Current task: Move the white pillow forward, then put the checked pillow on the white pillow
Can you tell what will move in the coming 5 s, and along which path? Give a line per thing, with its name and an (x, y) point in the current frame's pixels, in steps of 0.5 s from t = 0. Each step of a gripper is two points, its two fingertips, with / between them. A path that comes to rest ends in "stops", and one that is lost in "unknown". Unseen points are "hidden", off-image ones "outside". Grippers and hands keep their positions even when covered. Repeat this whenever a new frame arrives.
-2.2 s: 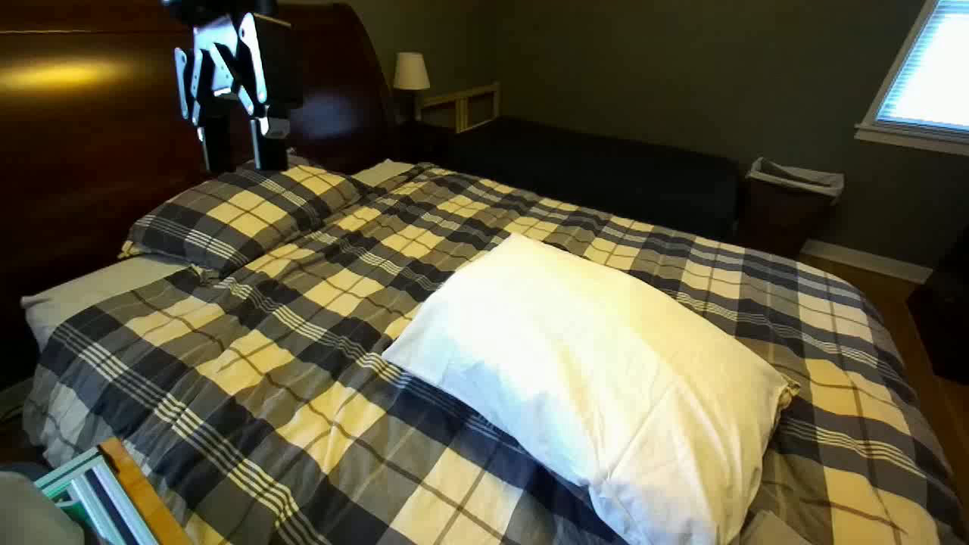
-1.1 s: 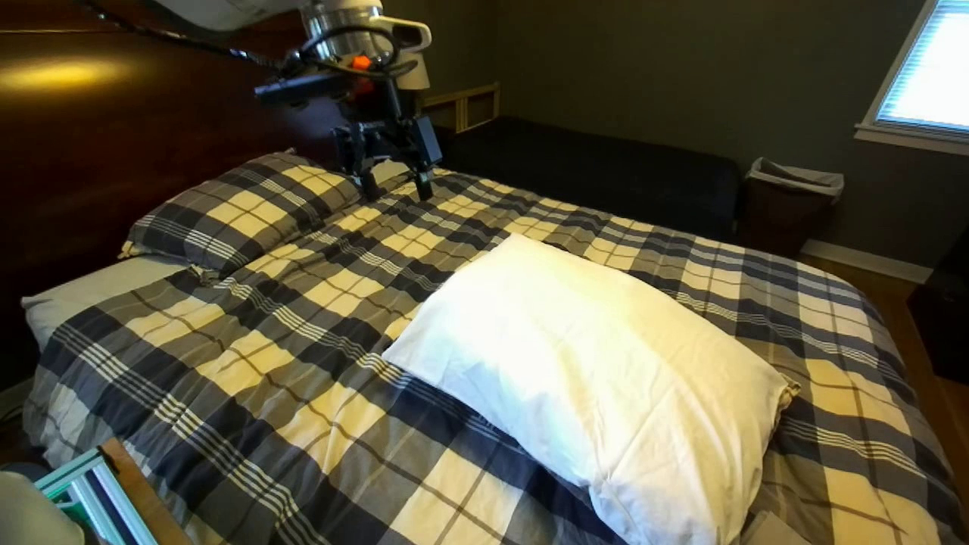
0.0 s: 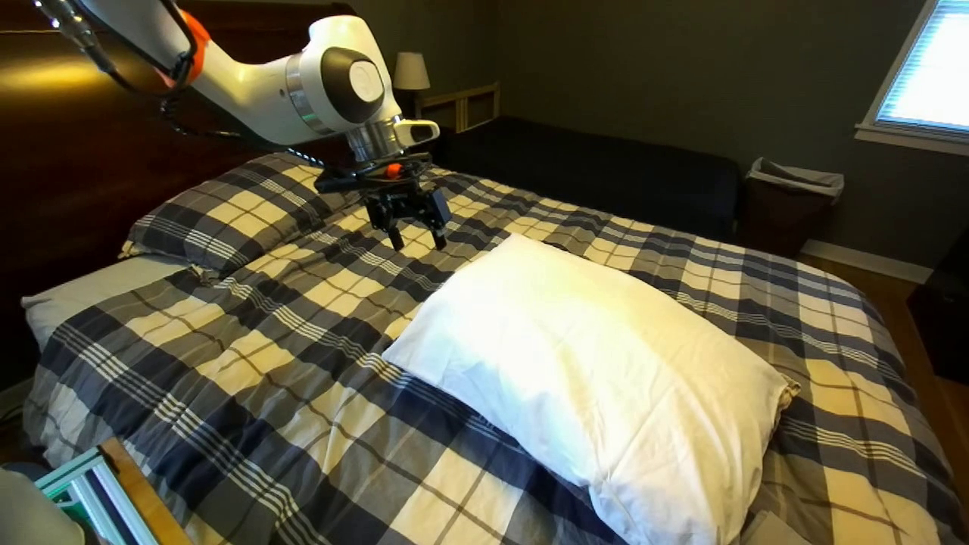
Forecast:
white pillow: (597, 381) (597, 381) (597, 381) (597, 381) (597, 384) (597, 386) (591, 399) (584, 416) (572, 432) (522, 443) (487, 449)
gripper: (443, 247)/(404, 249) (455, 263)/(419, 266) (464, 272)/(433, 277) (465, 283)/(436, 287) (468, 297)/(452, 299) (462, 297)/(458, 298) (460, 317)/(456, 319) (457, 342)/(452, 344) (416, 380)/(410, 382) (345, 388)/(339, 388) (302, 371)/(297, 369)

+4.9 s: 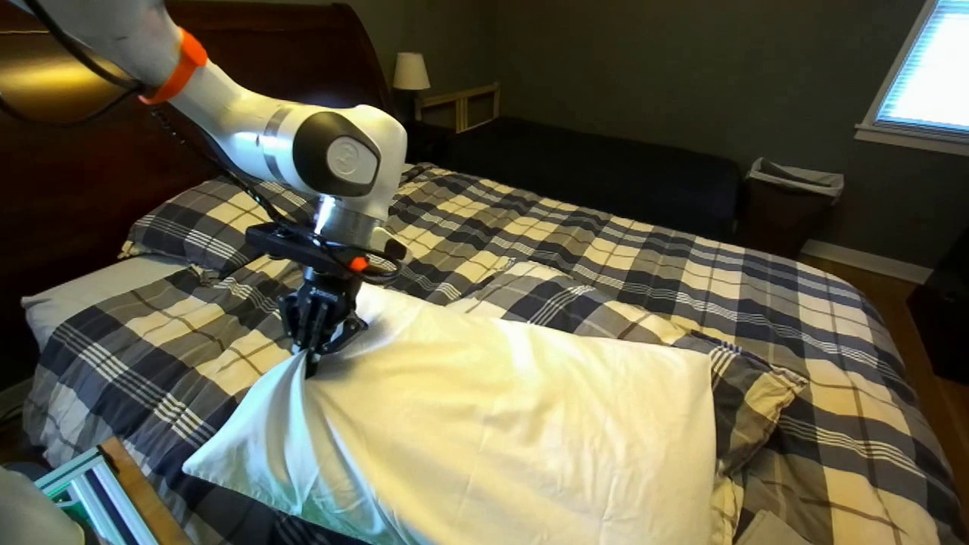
white pillow: (481, 445) (501, 458) (503, 459) stops
gripper: (308, 377)/(303, 375) (356, 348)/(336, 339) (470, 317)/(427, 307) (510, 328)/(467, 315) (546, 334)/(509, 313) (559, 345)/(530, 323) (566, 366)/(540, 348) (563, 374)/(552, 366) (565, 376)/(562, 374) (559, 389)/(556, 387) (532, 390)/(529, 388)

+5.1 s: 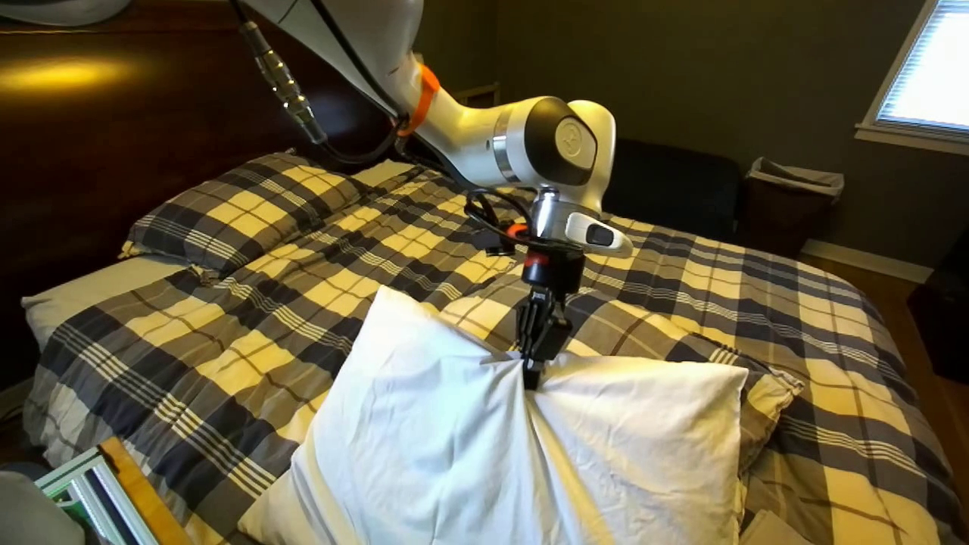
gripper: (530, 390)/(527, 387) (491, 369)/(489, 366) (495, 373)/(495, 372) (478, 404)/(479, 403) (544, 449)/(543, 448) (587, 422)/(585, 419) (597, 374)/(580, 358) (547, 326)/(520, 305) (504, 306)/(476, 292) (488, 300)/(460, 292) (474, 305)/(448, 302)

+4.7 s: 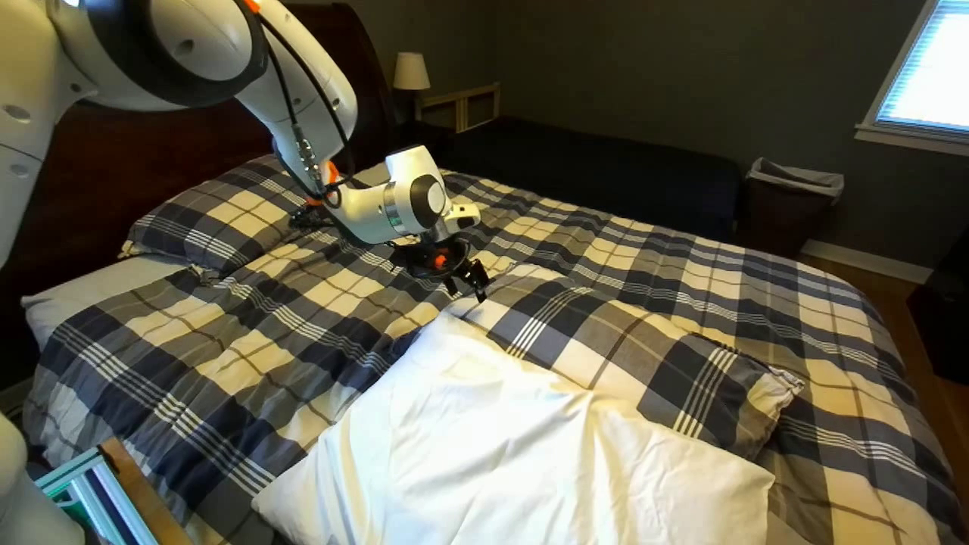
checked pillow: (600, 381) (600, 381) (601, 381) (603, 380) (607, 378) (617, 370) (623, 360) (626, 348) (630, 336) stops
gripper: (483, 299)/(456, 293) (474, 312)/(448, 310) (475, 317)/(458, 317) (473, 305)/(472, 305) (490, 289)/(489, 289) (525, 263)/(525, 263) (570, 237)/(570, 237) (596, 210)/(595, 210) (575, 190)/(574, 190) (559, 183)/(559, 183) (557, 198)/(557, 198)

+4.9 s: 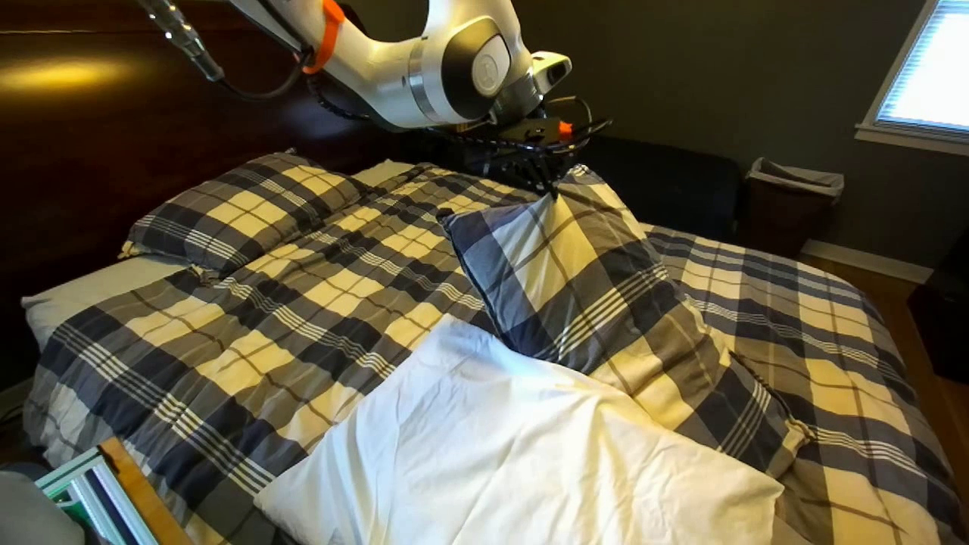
checked pillow: (625, 335) (628, 333) (631, 329) (642, 307) (638, 265) (621, 222) (644, 204) (700, 204) (736, 209) (749, 232) (741, 263)
gripper: (556, 196)/(555, 196) (559, 199)/(558, 199) (579, 178)/(579, 178) (620, 144)/(619, 144) (650, 97)/(649, 98) (670, 46)/(670, 46) outside outside outside outside outside

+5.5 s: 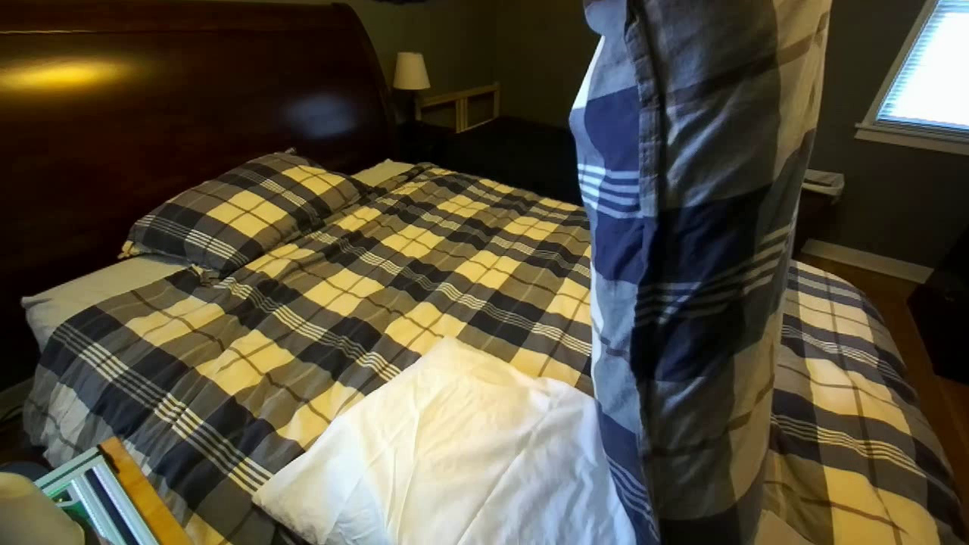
checked pillow: (695, 285) (711, 304) (708, 335) (694, 362) (639, 370) (582, 371) (542, 372) (524, 392) (506, 411) (492, 427) (492, 427)
gripper: outside outside outside (844, 5)/(842, 7) (734, 53)/(732, 54) (609, 94)/(607, 94) (518, 132)/(516, 132) (443, 163)/(441, 163) (441, 147)/(398, 148) (497, 79)/(404, 90) (540, 30)/(441, 46)

